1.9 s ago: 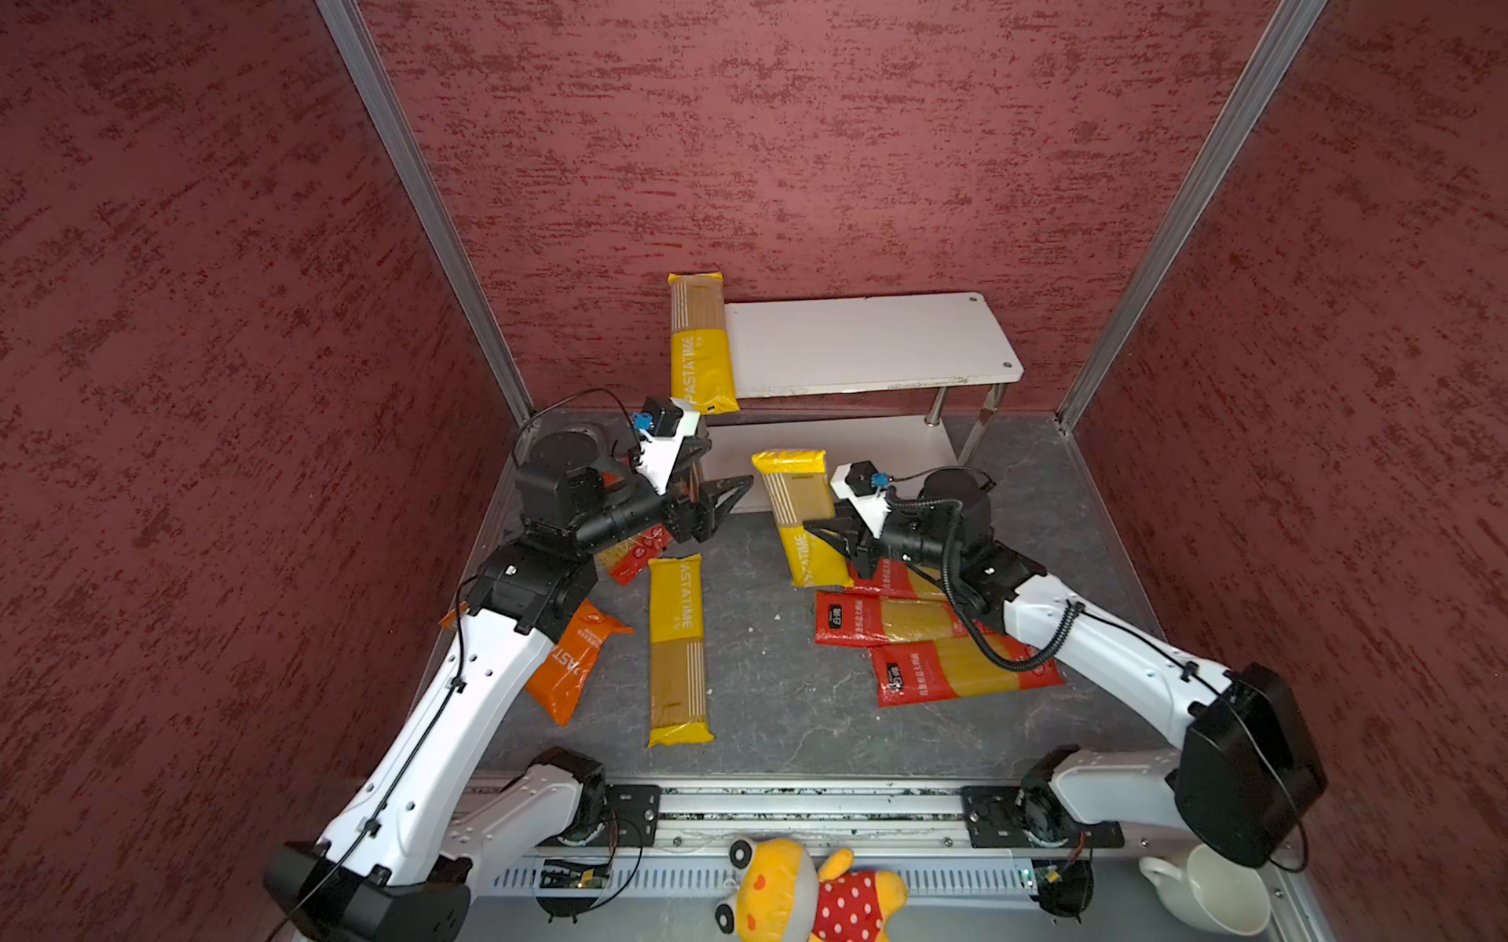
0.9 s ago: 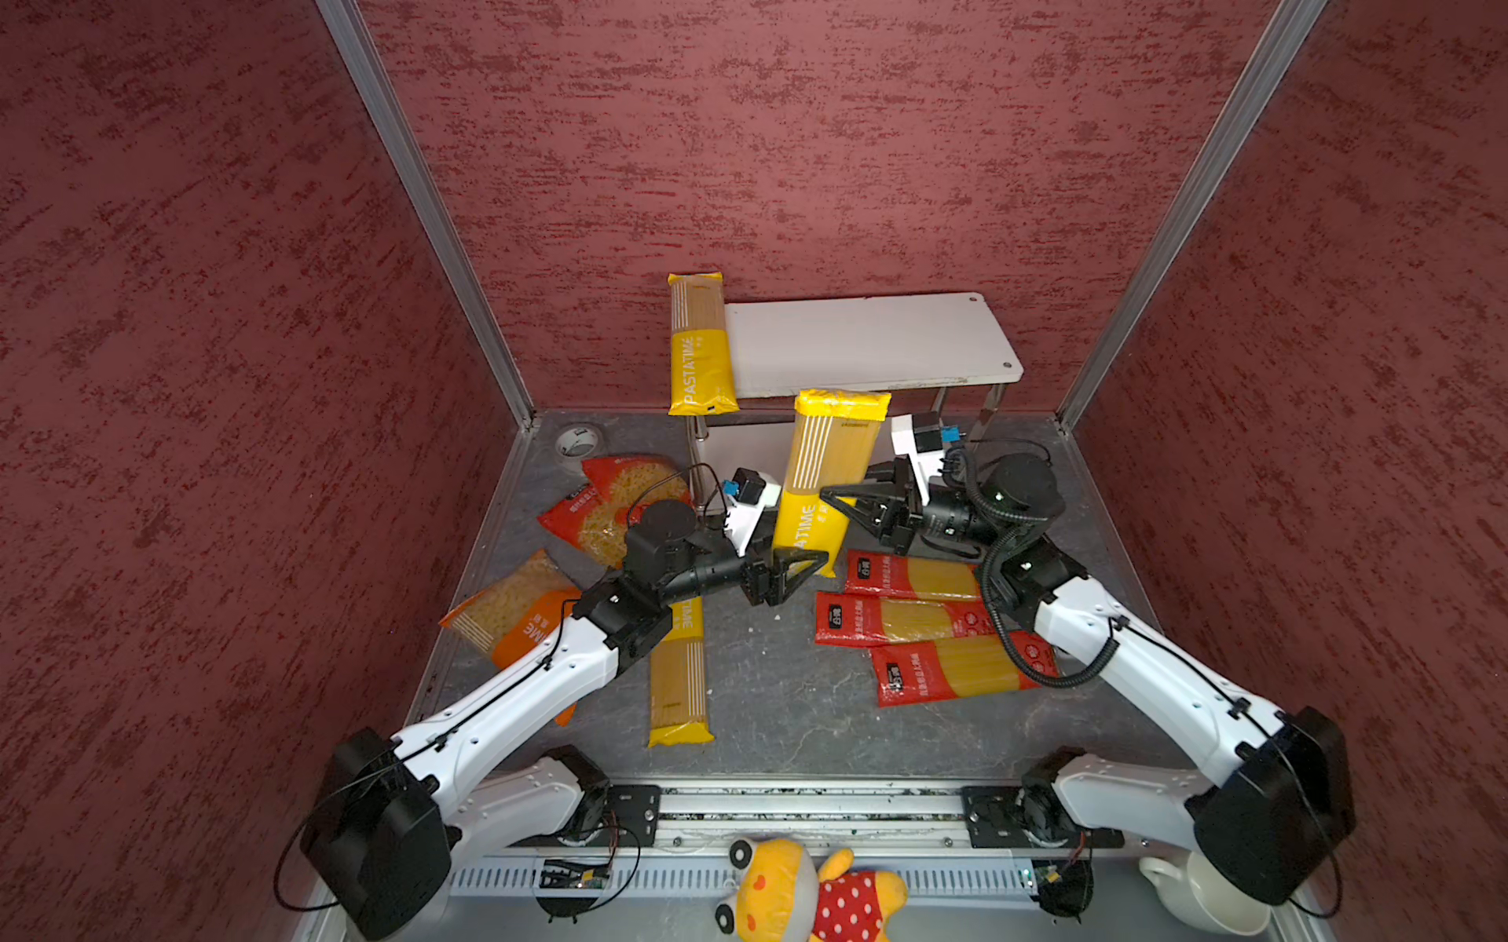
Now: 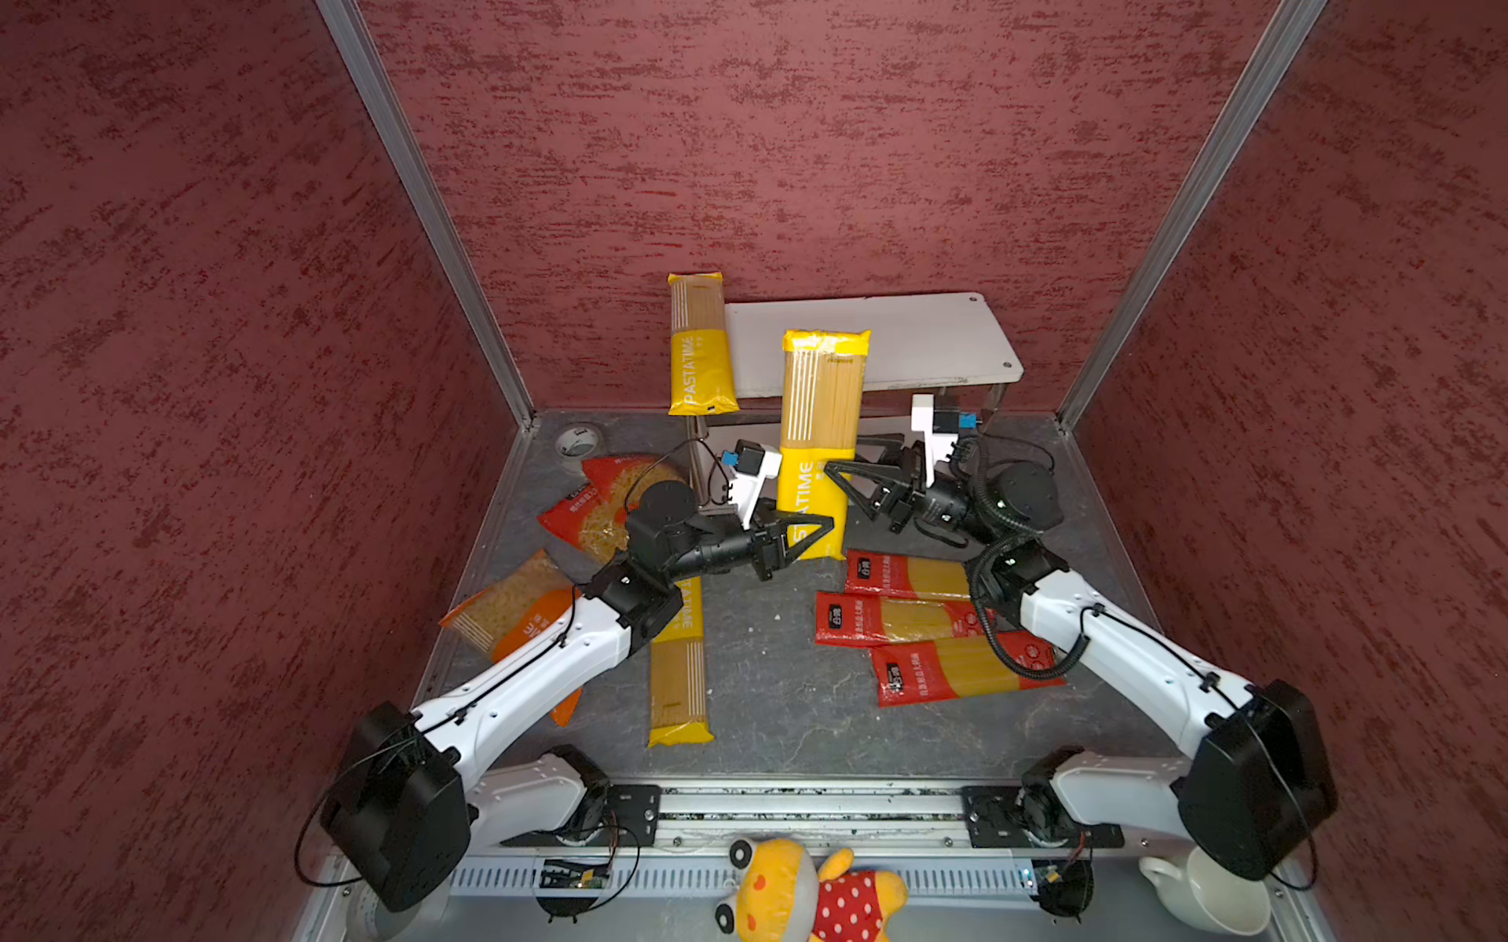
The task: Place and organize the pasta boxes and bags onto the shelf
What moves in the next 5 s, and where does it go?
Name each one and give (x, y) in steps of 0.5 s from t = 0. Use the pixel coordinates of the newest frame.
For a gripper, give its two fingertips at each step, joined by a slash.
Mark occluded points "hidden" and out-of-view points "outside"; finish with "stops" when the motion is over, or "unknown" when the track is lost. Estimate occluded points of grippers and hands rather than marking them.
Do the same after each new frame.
yellow spaghetti bag: (818, 445) (772, 371) (777, 348) (777, 356) (776, 365) (775, 370) (775, 363) (756, 344) stops
robot's left gripper: (824, 512)/(830, 519) (795, 419)/(801, 416) (807, 407)/(813, 399) (805, 408)/(812, 395) (801, 410)/(811, 392) (792, 415)/(803, 395) (752, 466)/(764, 446) (664, 501)/(679, 479) (664, 509)/(680, 487) (662, 519)/(680, 497) (649, 592)/(676, 570)
robot's right gripper: (826, 465)/(832, 443) (839, 458)/(849, 437) (846, 445)/(857, 434) (840, 427)/(852, 434) (826, 426)/(832, 439) (817, 412)/(817, 421) (814, 403)/(814, 406) (782, 385)/(782, 388) (778, 385)/(778, 390) (775, 389)/(777, 404) (774, 492)/(784, 505)

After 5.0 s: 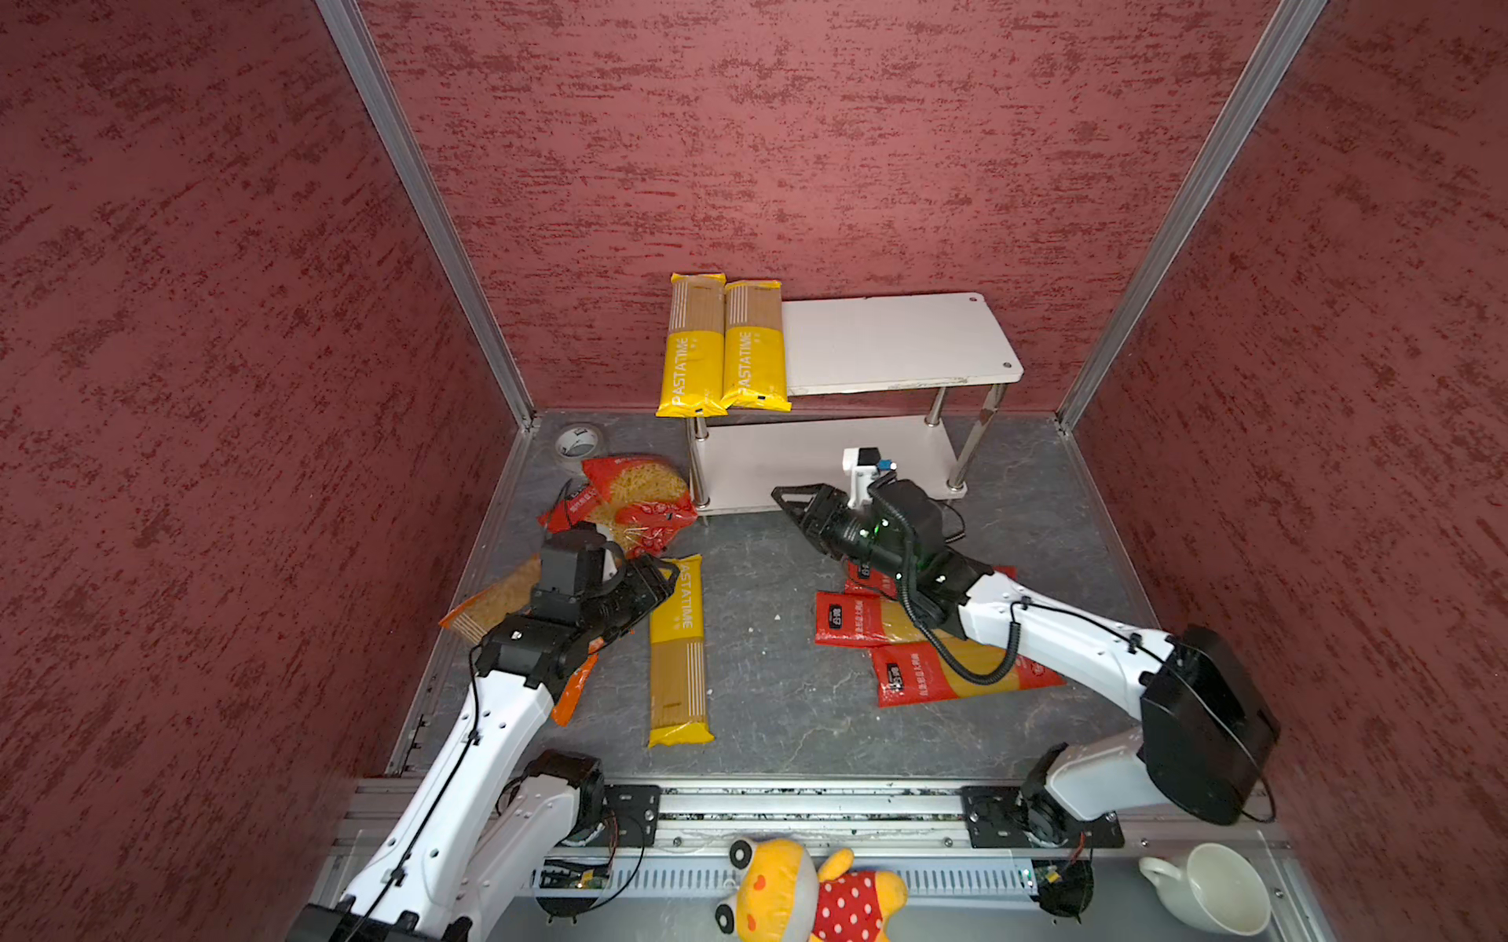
yellow spaghetti bag: (679, 650) (679, 650) (679, 650) (679, 650) (679, 650) (693, 646) (729, 633) (745, 626) (734, 627) (733, 619) (756, 572)
robot's left gripper: (649, 592)/(676, 570) (639, 667)/(670, 641) (654, 667)/(679, 644) (661, 640)/(685, 618) (655, 648)/(685, 623) (663, 647)/(690, 622) (708, 637)/(734, 617) (707, 636)/(734, 617) (720, 631)/(727, 625) (700, 623)/(715, 611) (687, 560)/(708, 551)
robot's right gripper: (774, 492)/(784, 505) (697, 605)/(716, 612) (686, 619)/(694, 622) (711, 612)/(711, 612) (747, 597)/(754, 601) (684, 608)/(696, 612) (739, 596)/(742, 597) (768, 607)/(783, 613) (740, 622)/(746, 625) (739, 614)/(739, 614) (757, 575)/(757, 575)

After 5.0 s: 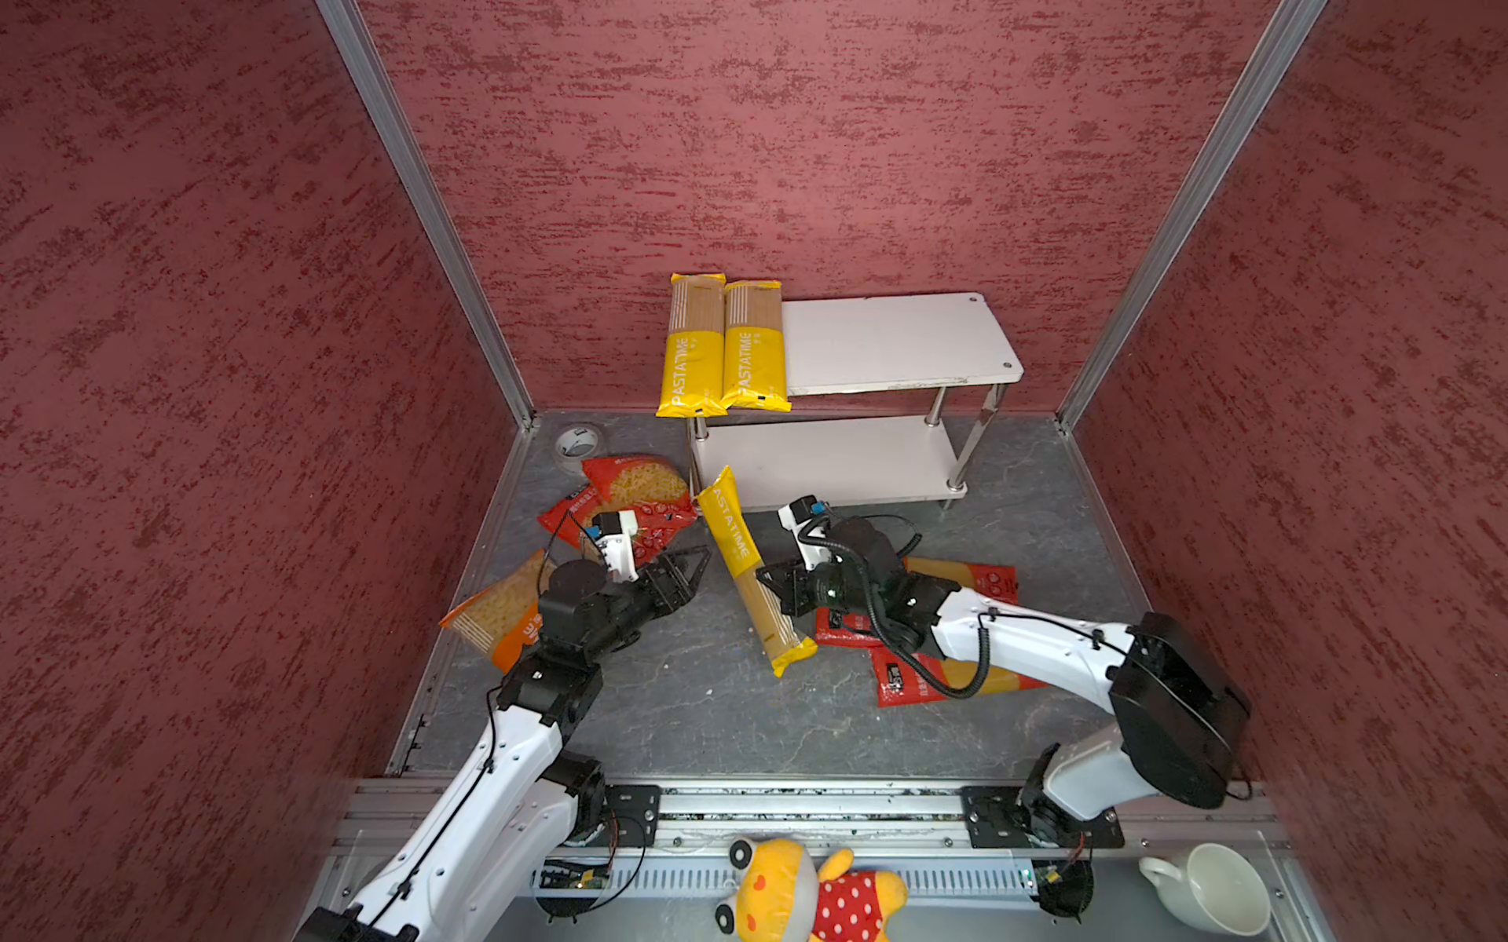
yellow spaghetti bag: (756, 572) (743, 526) (737, 496) (745, 491) (753, 453) (771, 439) (786, 429) (796, 418) (801, 402) (808, 378) (814, 354)
robot's left gripper: (687, 560)/(708, 551) (700, 520)/(716, 522) (716, 476)/(724, 487) (731, 469)/(734, 472) (736, 431)/(739, 432) (767, 411)/(770, 412) (770, 399)/(775, 399) (789, 388)/(793, 388) (775, 372)/(789, 371) (755, 362)/(774, 363) (732, 414)/(751, 412)
robot's right gripper: (757, 575)/(757, 575) (754, 533)/(754, 533) (754, 515)/(755, 514) (766, 504)/(768, 500) (801, 513)/(812, 500) (800, 525)/(811, 510) (834, 524)/(843, 508) (813, 517)/(817, 508) (816, 498)/(817, 497) (834, 405)/(834, 405) (838, 376)/(838, 378)

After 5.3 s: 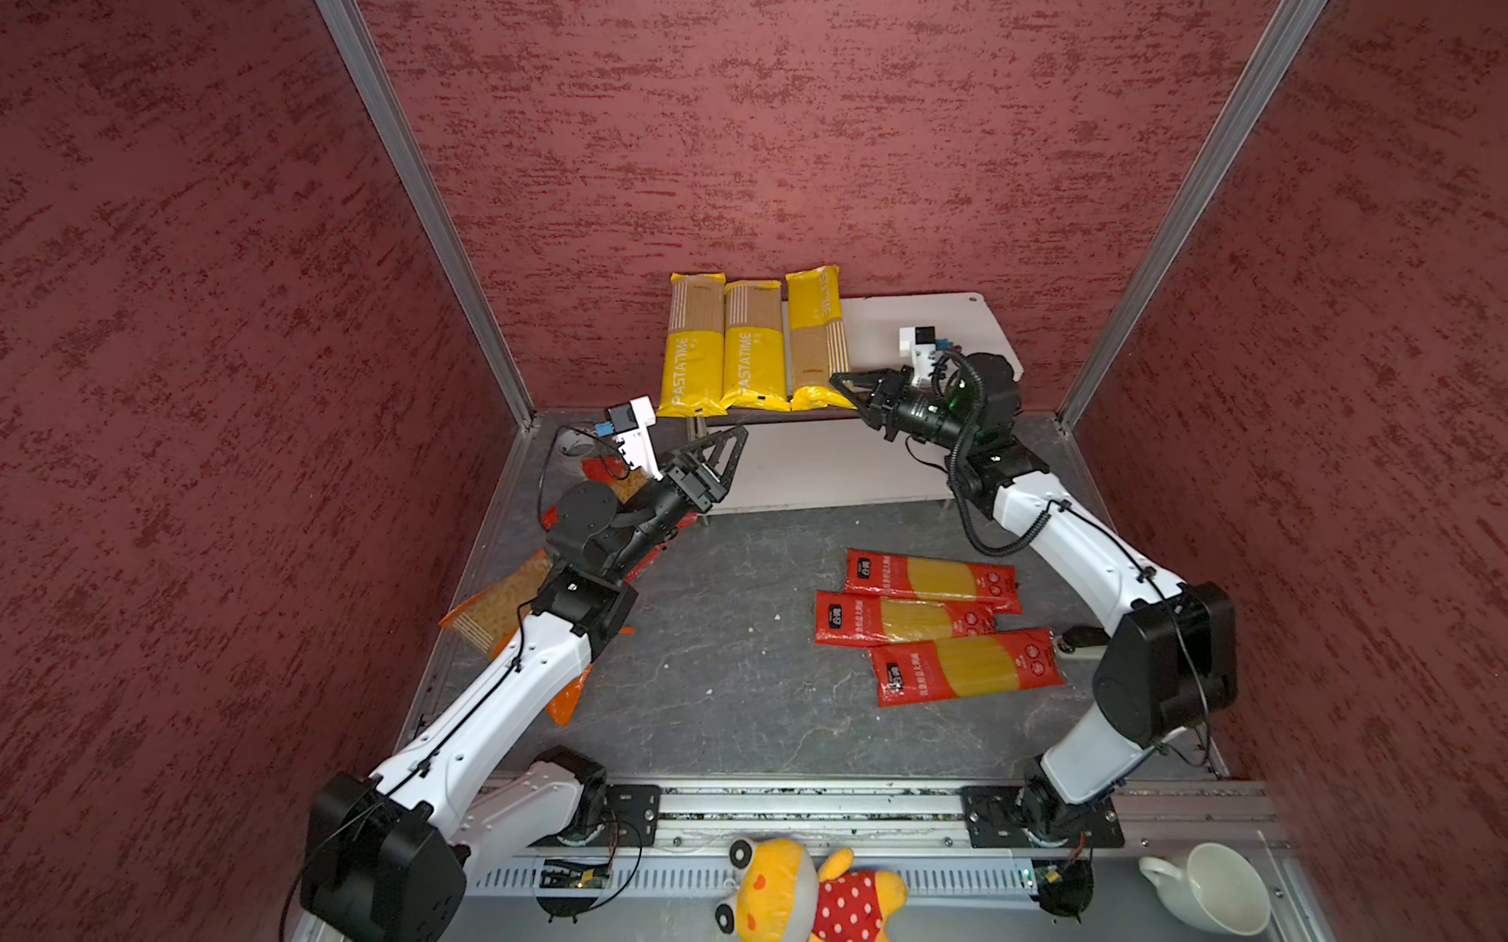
red spaghetti bag: (905, 619) (905, 619) (905, 619) (905, 619) (905, 619) (905, 619) (905, 619) (905, 619) (900, 618) (879, 610) (874, 608)
robot's left gripper: (723, 433)/(742, 430) (715, 433)/(735, 428) (725, 455)/(748, 452) (778, 513)/(809, 521) (799, 545)/(832, 555) (805, 563)/(837, 569) (805, 572)/(838, 576) (787, 578)/(820, 583) (763, 583)/(796, 586) (742, 582)/(775, 585) (754, 594)/(786, 597)
robot's right gripper: (835, 377)/(836, 378) (828, 368)/(829, 377) (857, 392)/(862, 408) (893, 446)/(900, 453) (889, 537)/(903, 549) (901, 563)/(922, 576) (888, 584)/(911, 596) (841, 613)/(867, 617) (814, 629)/(841, 632) (755, 600)/(780, 603) (848, 559)/(876, 567)

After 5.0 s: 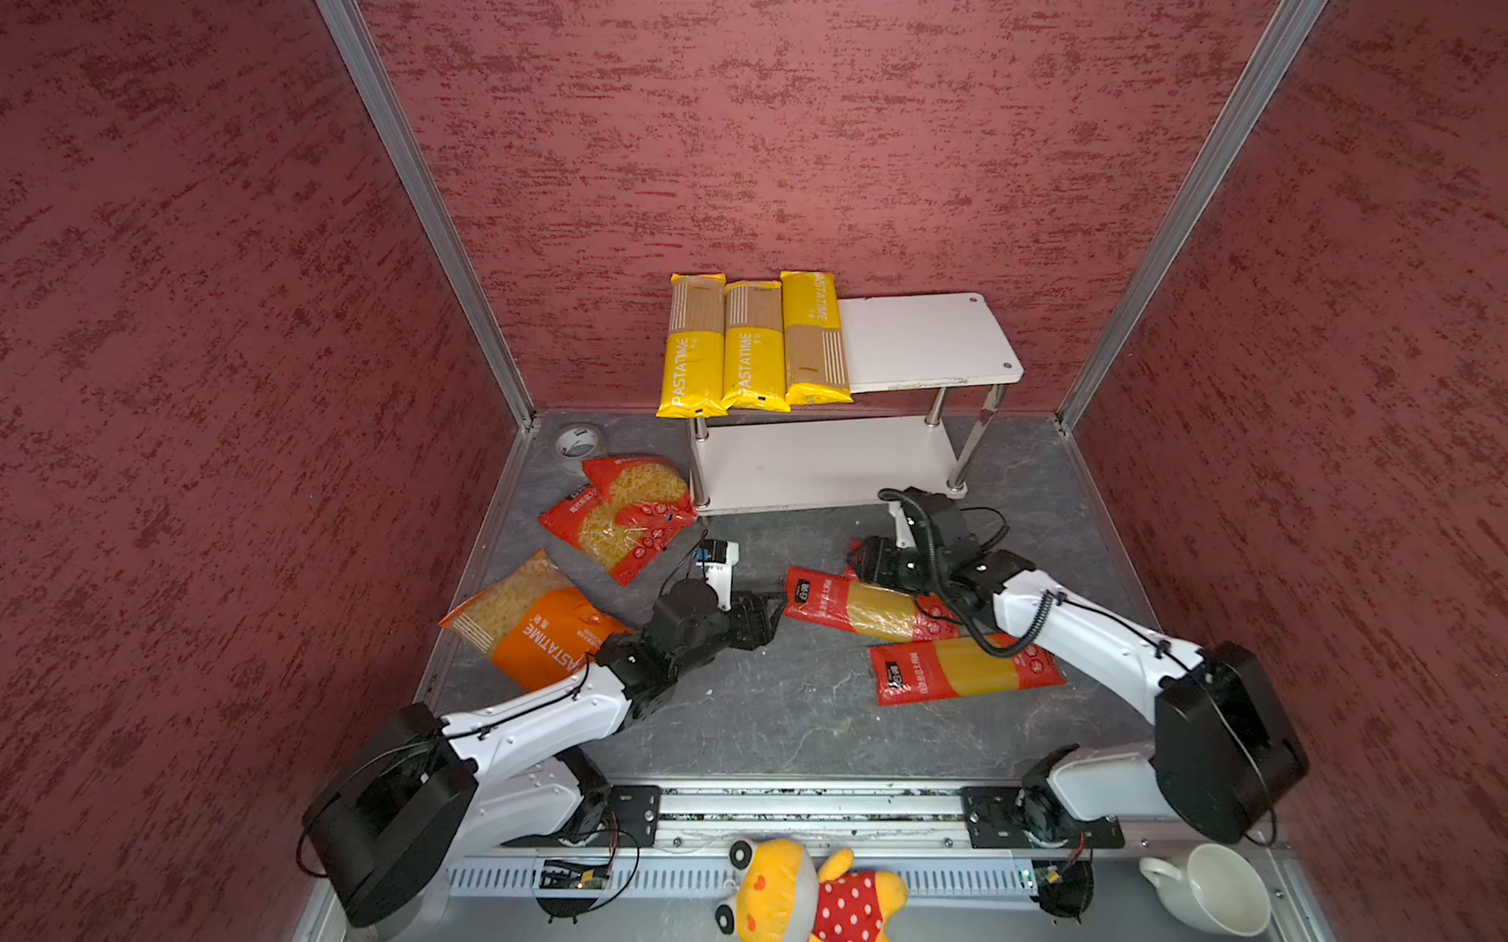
red spaghetti bag: (874, 608) (874, 608) (825, 605) (771, 599) (765, 606) (754, 615) (751, 614) (753, 615) (769, 603) (760, 568) (740, 531)
robot's left gripper: (754, 594)/(786, 597) (770, 595)/(802, 600) (761, 601)/(793, 601) (716, 623)/(747, 610) (719, 645)/(748, 626) (712, 629)/(733, 609) (733, 630)/(744, 619) (729, 633)/(740, 622) (692, 590)/(710, 572) (697, 536)/(716, 528) (709, 512)/(721, 518)
robot's right gripper: (848, 559)/(876, 567) (931, 611)/(965, 627) (870, 629)/(898, 640) (790, 632)/(818, 635) (796, 599)/(821, 603) (776, 637)/(801, 644) (752, 616)/(767, 623) (756, 619)/(759, 620) (773, 611)/(775, 611) (770, 583)/(771, 582) (757, 554)/(757, 552)

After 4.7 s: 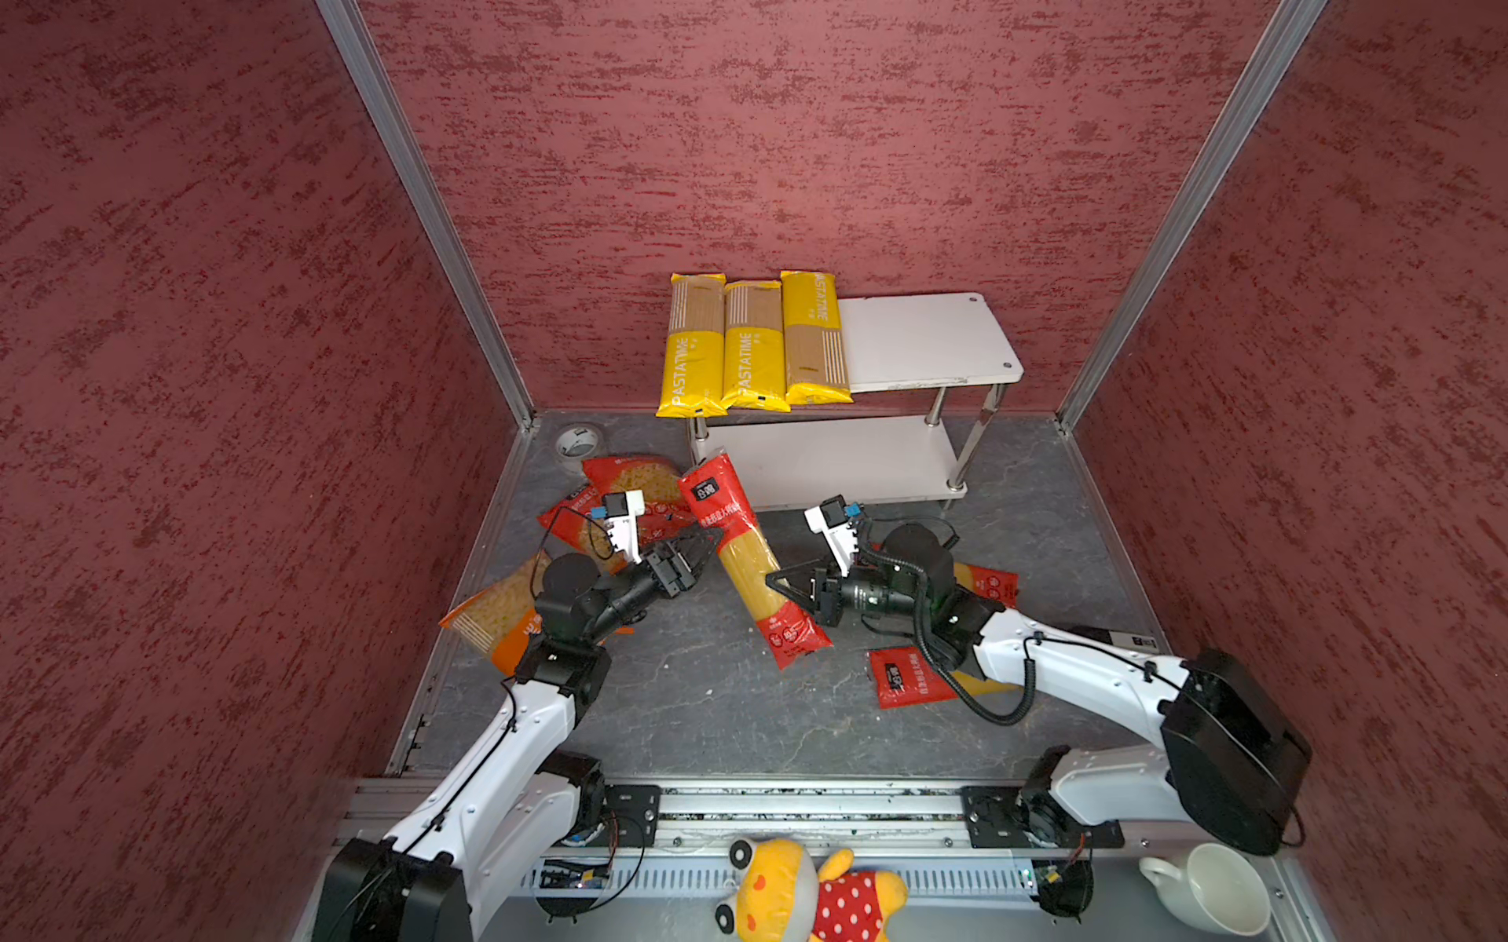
red spaghetti bag: (754, 558) (733, 518) (738, 480) (744, 443) (766, 426) (767, 425) (768, 416) (791, 377) (855, 335) (896, 337) (895, 333)
robot's left gripper: (703, 534)/(719, 531) (712, 493)/(722, 502) (733, 451)/(735, 456) (741, 412)/(744, 415) (753, 390)/(756, 393) (759, 391)/(761, 393) (754, 387)/(760, 391) (763, 408)/(778, 417) (769, 428)/(786, 440) (764, 471)/(782, 479) (767, 484)/(786, 492)
robot's right gripper: (766, 579)/(767, 578) (756, 543)/(756, 541) (766, 516)/(768, 509) (786, 553)/(795, 538) (796, 540)/(802, 524) (798, 508)/(801, 499) (805, 499)/(805, 496) (818, 443)/(818, 440) (874, 402)/(876, 402) (904, 393)/(907, 397) (897, 347)/(902, 361)

